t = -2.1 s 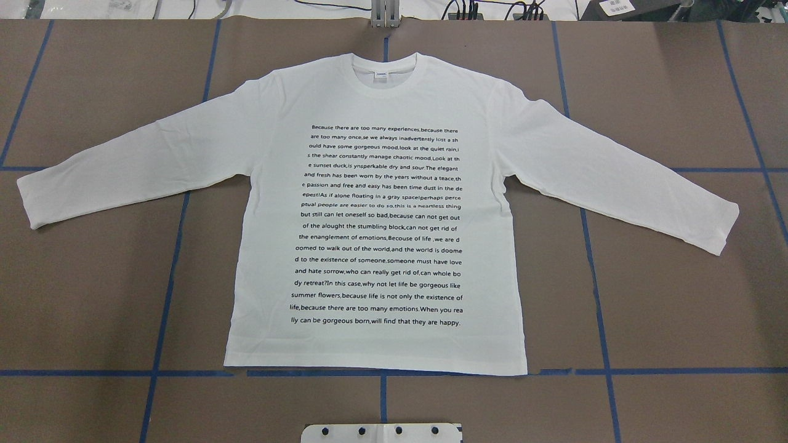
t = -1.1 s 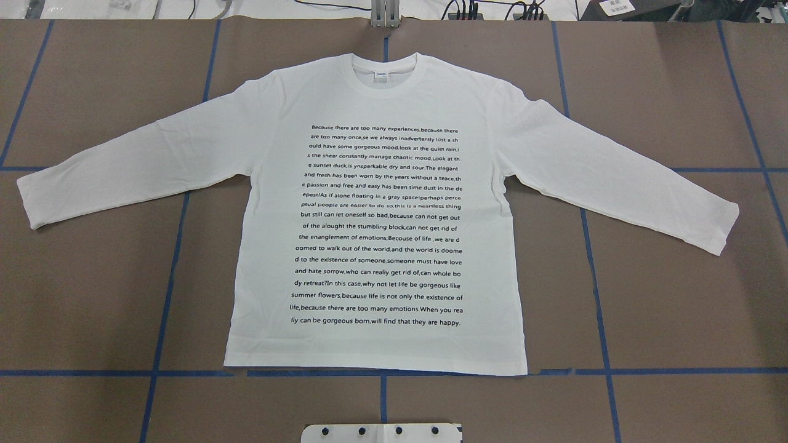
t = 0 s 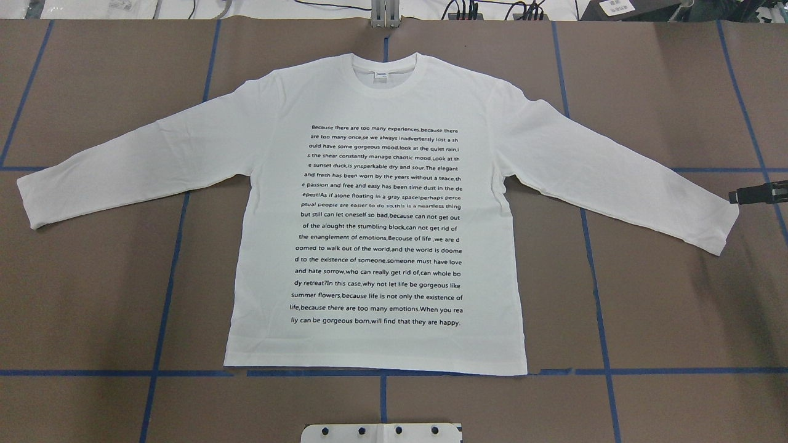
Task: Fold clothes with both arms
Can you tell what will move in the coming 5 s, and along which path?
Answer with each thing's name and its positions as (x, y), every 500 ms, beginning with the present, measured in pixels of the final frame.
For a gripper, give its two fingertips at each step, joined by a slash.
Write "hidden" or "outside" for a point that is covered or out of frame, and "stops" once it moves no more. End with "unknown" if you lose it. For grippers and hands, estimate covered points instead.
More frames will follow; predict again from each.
white long-sleeve printed shirt: (378, 204) (378, 204) (378, 204) (378, 204) (378, 204) (378, 204) (378, 204) (378, 204) (367, 204) (353, 206) (346, 208)
robot's right gripper: (732, 197)/(776, 192) (724, 206)/(761, 204) (719, 207)/(751, 206) (715, 204)/(744, 205) (716, 206)/(743, 206) (717, 205)/(738, 206) (714, 202)/(715, 202) (707, 178)/(707, 178) (643, 126)/(644, 126) (510, 68)/(511, 69) (375, 45)/(376, 45)

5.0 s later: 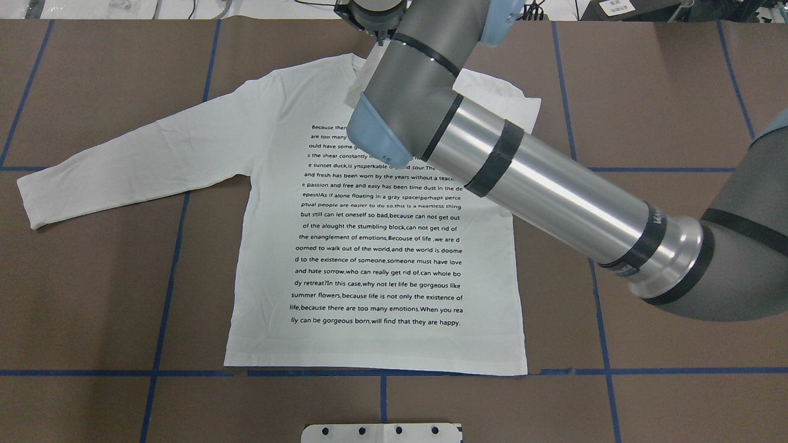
robot's left gripper: outside outside outside outside outside outside outside outside outside outside/(17, 231) (9, 205)/(33, 236)
robot's right gripper: (379, 43)/(380, 43) (317, 105)/(318, 106) (304, 107)/(305, 107) (321, 86)/(322, 87) (313, 76)/(334, 83) (302, 61)/(349, 78) (340, 60)/(389, 72) (451, 71)/(501, 72) (593, 113)/(641, 104) (665, 153)/(712, 139) (691, 176)/(738, 163)

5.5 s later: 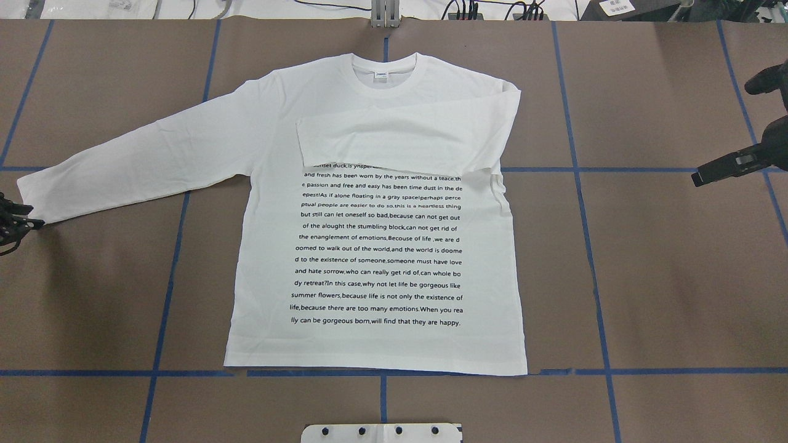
white long-sleeve printed shirt: (343, 209) (343, 209) (343, 209) (343, 209) (344, 209) (348, 210) (357, 211) (367, 213) (376, 217) stops
robot's left gripper: (31, 211)/(42, 226) (35, 213)/(46, 227) (35, 214)/(46, 228) (34, 217)/(44, 231) (41, 223)/(42, 224) (62, 200)/(63, 201) (129, 137)/(130, 137) (234, 83)/(235, 83) (380, 96)/(381, 96) (439, 160)/(440, 160) (444, 181)/(456, 181)

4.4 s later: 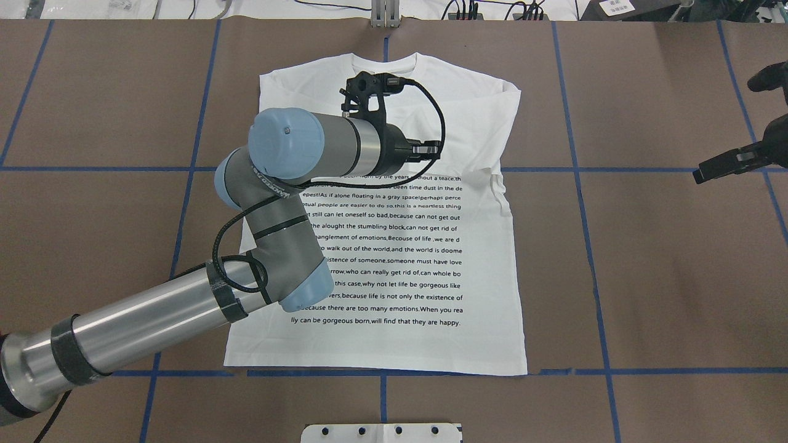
robot's left gripper: (435, 152)/(436, 152) (445, 180)/(452, 180) (402, 174)/(439, 182) (296, 143)/(335, 161) (207, 136)/(240, 163) (195, 135)/(227, 163) stops
robot's right gripper: (697, 178)/(744, 166) (695, 176)/(743, 164) (660, 151)/(706, 139) (538, 144)/(586, 137) (441, 142)/(490, 138) (385, 153)/(425, 154) (391, 167)/(413, 167) (394, 170)/(415, 170) (399, 171)/(414, 171) (407, 171)/(408, 171) (406, 171)/(406, 171)

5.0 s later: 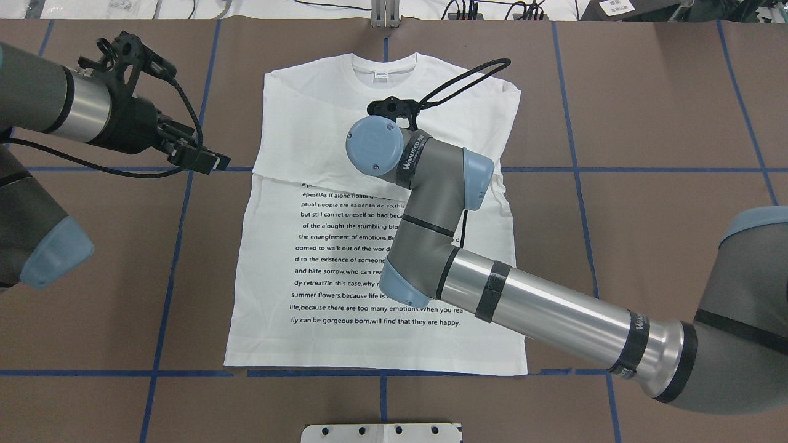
robot's right gripper: (407, 171)/(407, 171) (404, 169)/(405, 169) (407, 171)/(407, 171) (407, 170)/(407, 170) (422, 167)/(422, 167) (452, 163)/(452, 163) (418, 156)/(419, 156) (388, 167)/(412, 167) (390, 171)/(411, 170) (405, 169)/(405, 169) (410, 165)/(410, 165)

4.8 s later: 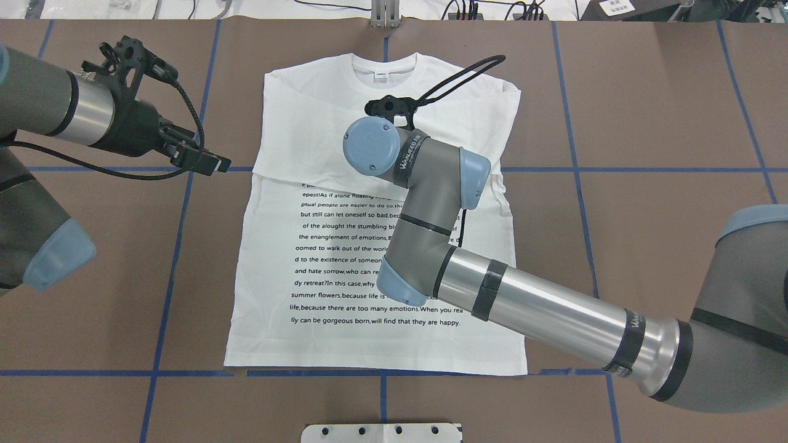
robot's left gripper: (195, 139)/(228, 165) (195, 139)/(228, 165) (195, 139)/(228, 165) (195, 139)/(228, 164) (202, 154)/(242, 171) (214, 228)/(258, 237) (216, 304)/(261, 309) (218, 356)/(262, 360) (222, 363)/(257, 366) (223, 362)/(258, 366) (233, 362)/(253, 364)
robot's right gripper: (408, 167)/(408, 167) (415, 163)/(415, 163) (405, 163)/(413, 163) (398, 168)/(414, 167) (417, 196)/(458, 194) (465, 272)/(516, 272) (474, 309)/(525, 311) stops

